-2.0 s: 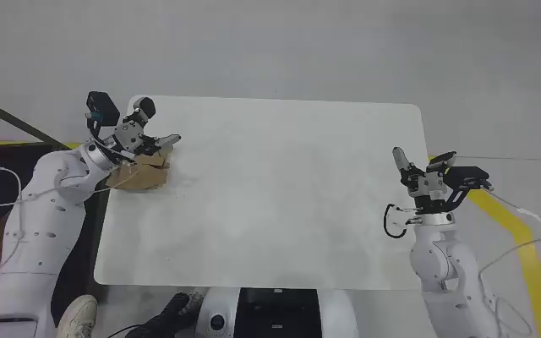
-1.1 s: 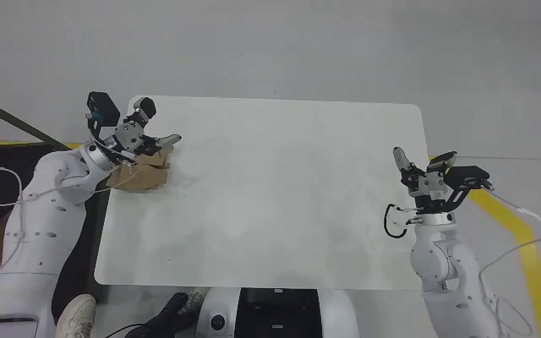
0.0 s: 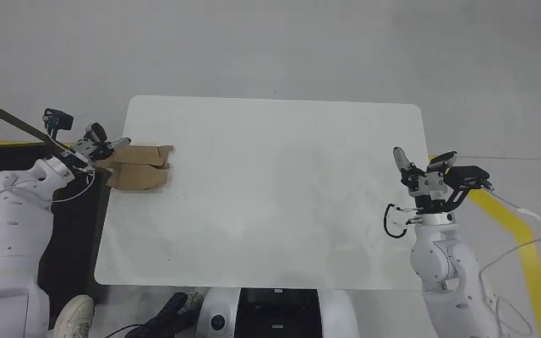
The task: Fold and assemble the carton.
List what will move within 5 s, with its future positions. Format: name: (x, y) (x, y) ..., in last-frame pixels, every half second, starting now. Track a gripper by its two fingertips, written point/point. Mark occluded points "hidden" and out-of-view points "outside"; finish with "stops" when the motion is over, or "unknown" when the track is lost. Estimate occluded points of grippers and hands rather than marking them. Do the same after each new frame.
brown cardboard carton: (138, 166) (138, 166) (138, 166) (138, 166) (138, 166) (140, 165) (142, 164) (150, 163) (174, 160) (199, 157) (223, 157)
robot's left gripper: (102, 128)/(130, 141) (89, 136)/(117, 144) (89, 137)/(117, 145) (65, 163)/(92, 159) (82, 171)/(103, 161) (93, 167)/(111, 151) (105, 157)/(112, 148) (111, 146)/(112, 144) (126, 127)/(126, 127) (159, 116)/(159, 116) (205, 126)/(205, 126)

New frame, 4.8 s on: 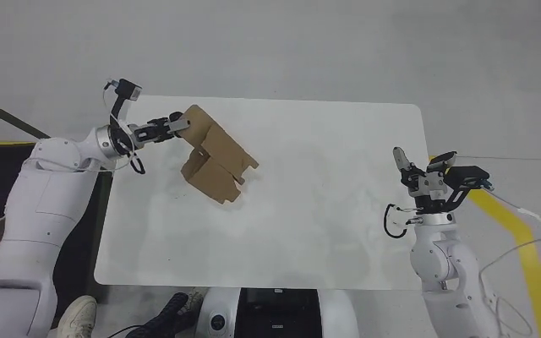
brown cardboard carton: (216, 156) (236, 160) (247, 161) (247, 161) (247, 161) (247, 161) (247, 161) (247, 161) (247, 162) stops
robot's left gripper: (191, 123)/(191, 123) (227, 128)/(227, 128) stops
robot's right gripper: (393, 149)/(441, 149) (393, 149)/(441, 149) (393, 149)/(441, 149) (389, 151)/(434, 151) (328, 186)/(350, 172) (282, 217)/(294, 195) (273, 220)/(287, 199) (252, 221)/(262, 205) (255, 225)/(254, 208) (268, 233)/(257, 213) (286, 240)/(264, 216)

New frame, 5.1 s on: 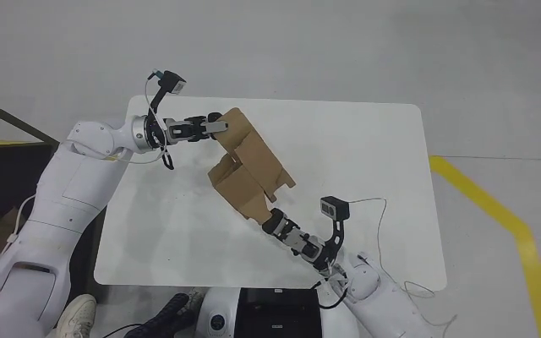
brown cardboard carton: (249, 165) (248, 164) (245, 161) (248, 164) (257, 169) (265, 180) (267, 189) (270, 183) (266, 185) (266, 179) (265, 173)
robot's left gripper: (229, 126)/(229, 126) (229, 126)/(229, 126) (229, 126)/(229, 126) (229, 126)/(229, 126) (229, 125)/(227, 127) (224, 124)/(217, 130) (224, 124)/(217, 130) (224, 124)/(217, 130) (231, 129)/(225, 135) (241, 148)/(229, 148) (241, 157)/(227, 148)
robot's right gripper: (287, 240)/(264, 216) (281, 231)/(256, 210) (266, 220)/(249, 207) (249, 206)/(249, 206) (256, 204)/(256, 204) (269, 212)/(269, 212) (283, 213)/(283, 213) (286, 203)/(286, 203) (284, 203)/(283, 203) (279, 198)/(279, 198) (279, 190)/(279, 190)

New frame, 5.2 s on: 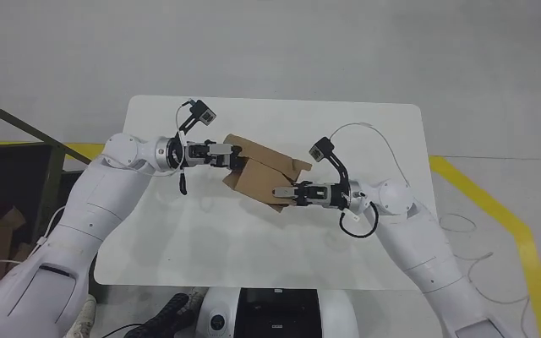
robot's left gripper: (244, 159)/(231, 149) (243, 161)/(229, 150) (244, 166)/(230, 154) (246, 164)/(232, 151) (247, 169)/(231, 154) (251, 178)/(232, 158) (256, 176)/(242, 160) (256, 179)/(256, 179) stops
robot's right gripper: (272, 192)/(272, 193) (274, 183)/(274, 183) (274, 186)/(274, 186) (271, 191)/(271, 191) (270, 186)/(270, 186) (269, 187)/(269, 187) (270, 188)/(270, 188) (271, 187)/(271, 187) (277, 179)/(270, 186) (295, 177)/(276, 186) (296, 179)/(279, 187)

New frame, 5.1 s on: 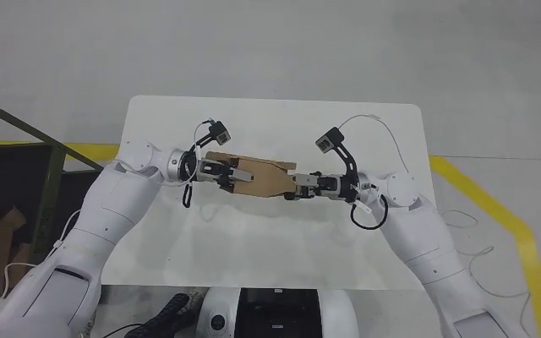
brown cardboard carton: (254, 174) (255, 176) (254, 175) (253, 174) (252, 172) (251, 170) (251, 165) (250, 162) (252, 165) (254, 170) (257, 174)
robot's left gripper: (254, 179)/(254, 179) (254, 180)/(254, 180) (257, 181)/(257, 181) (257, 180)/(257, 180) (253, 175)/(253, 175) (251, 171)/(251, 171) (252, 165)/(252, 165) (253, 165)/(253, 165) (251, 167)/(251, 167) (253, 173)/(253, 173) (255, 176)/(254, 176)
robot's right gripper: (296, 179)/(280, 187) (301, 177)/(282, 183) (288, 177)/(269, 181) (268, 176)/(256, 181) (295, 171)/(274, 175) (295, 179)/(275, 183) (285, 193)/(265, 196) (274, 193)/(256, 198) (281, 195)/(262, 197) (297, 190)/(277, 190) (291, 183)/(270, 184)

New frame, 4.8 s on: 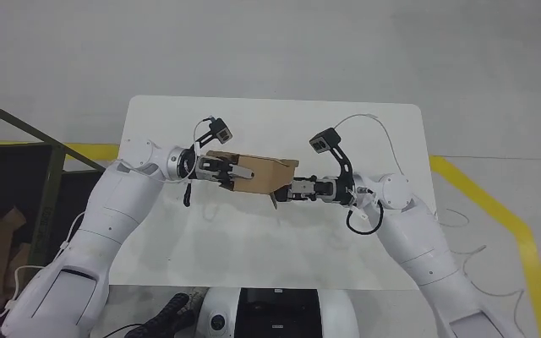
brown cardboard carton: (256, 173) (257, 176) (257, 180) (258, 183) (259, 190) (250, 196) (246, 182) (243, 167) (245, 168) (248, 169) (249, 170)
robot's left gripper: (254, 176)/(254, 176) (255, 179)/(255, 179) (257, 185)/(256, 185) (258, 188)/(258, 188) (260, 190)/(260, 190) (259, 189)/(259, 189) (255, 186)/(255, 186) (242, 168)/(242, 168) (244, 165)/(244, 165) (249, 168)/(249, 168) (250, 168)/(250, 168)
robot's right gripper: (293, 188)/(271, 188) (299, 170)/(279, 173) (300, 162)/(283, 164) (303, 160)/(283, 161) (294, 161)/(277, 163) (289, 171)/(272, 171) (308, 150)/(288, 153) (305, 163)/(299, 171) (294, 175)/(294, 183) (287, 176)/(285, 182) (279, 179)/(279, 184)

